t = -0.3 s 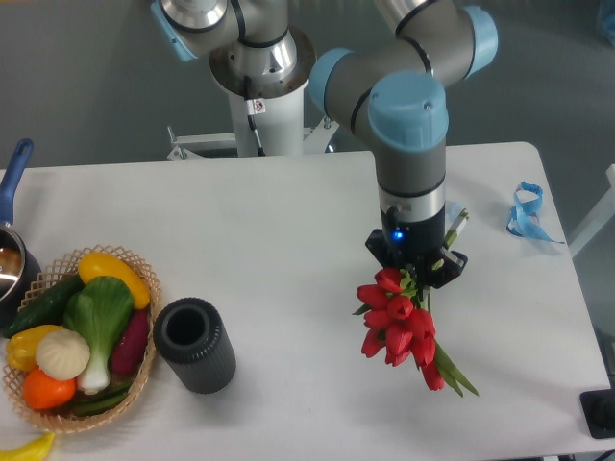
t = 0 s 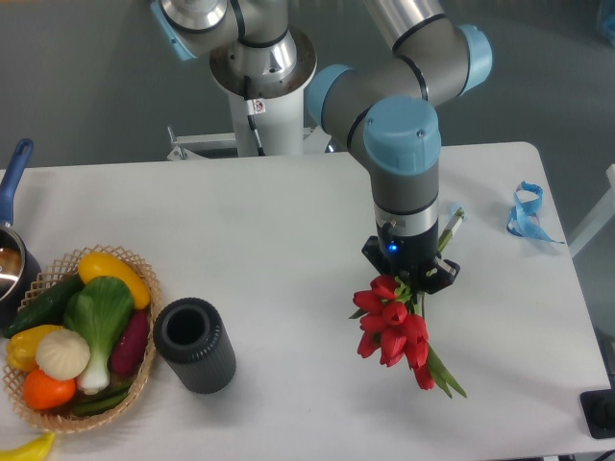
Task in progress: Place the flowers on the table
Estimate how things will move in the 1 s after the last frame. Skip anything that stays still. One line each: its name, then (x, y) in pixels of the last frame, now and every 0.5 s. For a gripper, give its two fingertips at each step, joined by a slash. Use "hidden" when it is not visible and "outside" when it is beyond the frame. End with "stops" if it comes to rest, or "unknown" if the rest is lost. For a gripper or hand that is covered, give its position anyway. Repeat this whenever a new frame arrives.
red tulip bouquet: (406, 316) (385, 327) (363, 346)
robot gripper: (402, 293)/(420, 298) (382, 306)/(401, 311) (363, 324)/(381, 328)

